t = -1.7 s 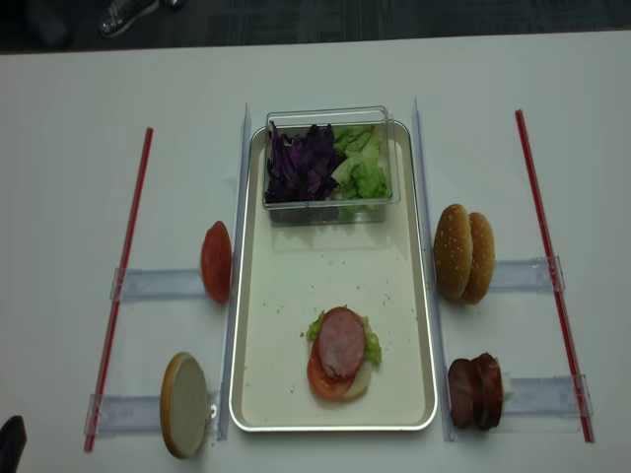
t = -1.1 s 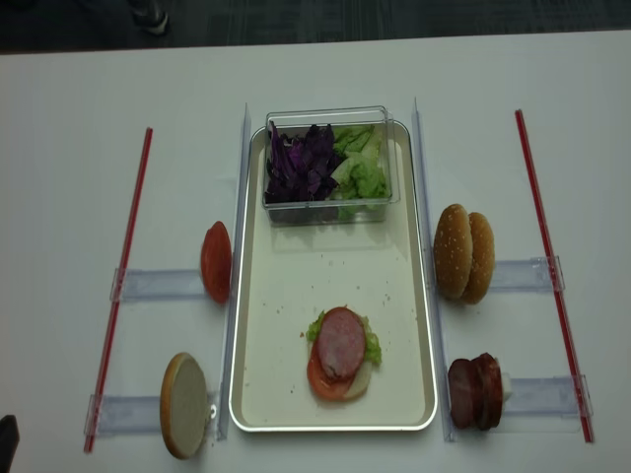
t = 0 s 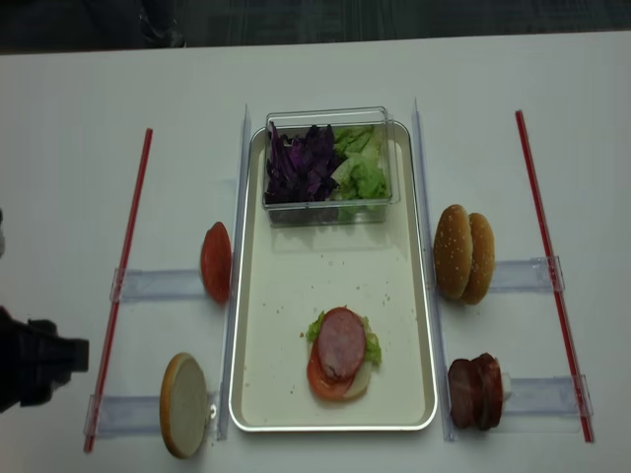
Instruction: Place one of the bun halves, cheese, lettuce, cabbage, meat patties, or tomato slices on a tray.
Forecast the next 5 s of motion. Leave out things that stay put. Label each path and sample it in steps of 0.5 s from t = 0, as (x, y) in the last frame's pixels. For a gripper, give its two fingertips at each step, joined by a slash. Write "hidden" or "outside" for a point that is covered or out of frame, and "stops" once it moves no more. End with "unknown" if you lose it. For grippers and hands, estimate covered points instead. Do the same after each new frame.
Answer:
black robot gripper: (67, 380)/(18, 394) (90, 289)/(42, 296) (115, 215)/(72, 218) (165, 178)/(126, 179) (215, 149)/(180, 148) (264, 145)/(229, 141) (289, 149)/(255, 145) (311, 165)/(277, 161) (319, 179)/(285, 176) (315, 186)/(286, 183) (306, 181)/(294, 179)

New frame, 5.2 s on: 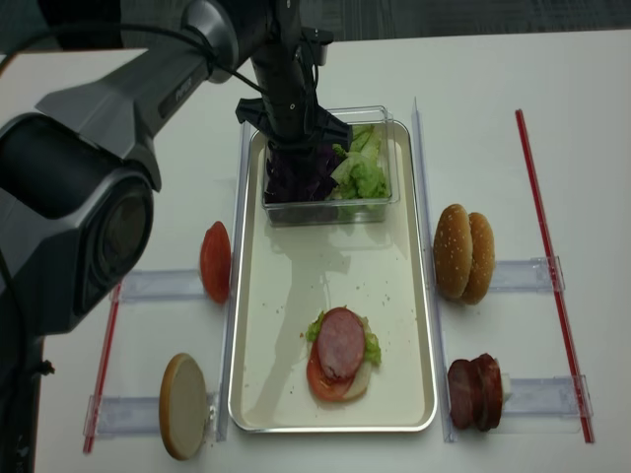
purple cabbage strip: (299, 164) (299, 164) (299, 161) (300, 149) (304, 135) (306, 140) (308, 188) (317, 264) (311, 307) (310, 313) (310, 312)
black robot gripper: (303, 177)/(297, 176) (303, 176)/(297, 175) (303, 169)/(297, 168) (304, 156)/(298, 155) (309, 141)/(303, 140) (312, 147)/(306, 146) (313, 195)/(307, 193) (321, 270)/(314, 267) (315, 312)/(308, 309) (314, 318)/(307, 314) (315, 319)/(308, 315)

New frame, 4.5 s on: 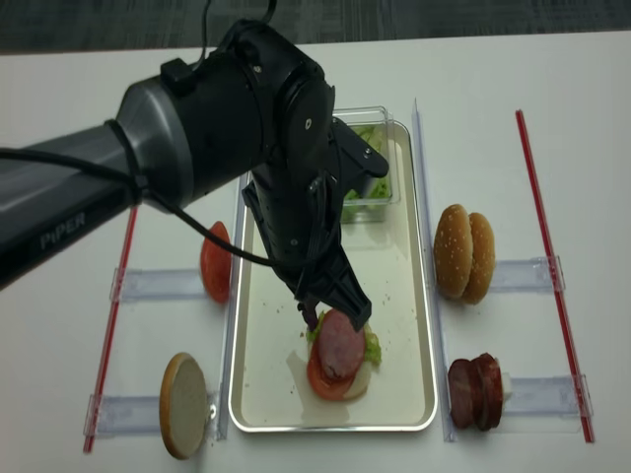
purple cabbage strip: (310, 313) (311, 312) (311, 312) (316, 308) (323, 308) (329, 315) (333, 321) (336, 326) (337, 329) (341, 331) (342, 333)
black robot gripper: (314, 318)/(307, 314) (315, 319)/(308, 315) (316, 319)/(309, 315) (320, 314)/(314, 311) (328, 315)/(321, 311) (337, 324)/(330, 321) (346, 334)/(339, 331) (355, 343)/(348, 340) (359, 348)/(353, 345) (366, 350)/(350, 339) (367, 352)/(344, 334)

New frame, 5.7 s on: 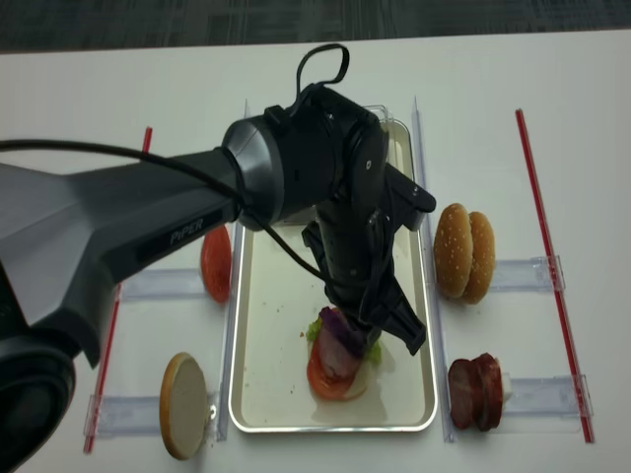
black robot gripper: (370, 346)/(343, 324) (376, 299)/(350, 277) (345, 240)/(319, 222) (287, 180)/(260, 168) (208, 139)/(181, 133) (161, 131)/(132, 127) (132, 171)/(98, 169) (99, 246)/(52, 247) (60, 359)/(9, 364) (44, 431)/(2, 433) (56, 427)/(9, 425)

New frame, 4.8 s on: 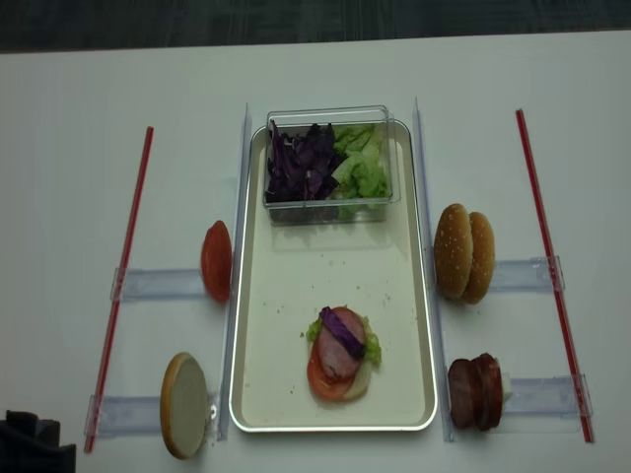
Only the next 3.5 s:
black robot gripper: (52, 434)/(5, 432) (60, 420)/(12, 419) (58, 411)/(12, 410) (41, 411)/(0, 415) (30, 418)/(0, 424) stops

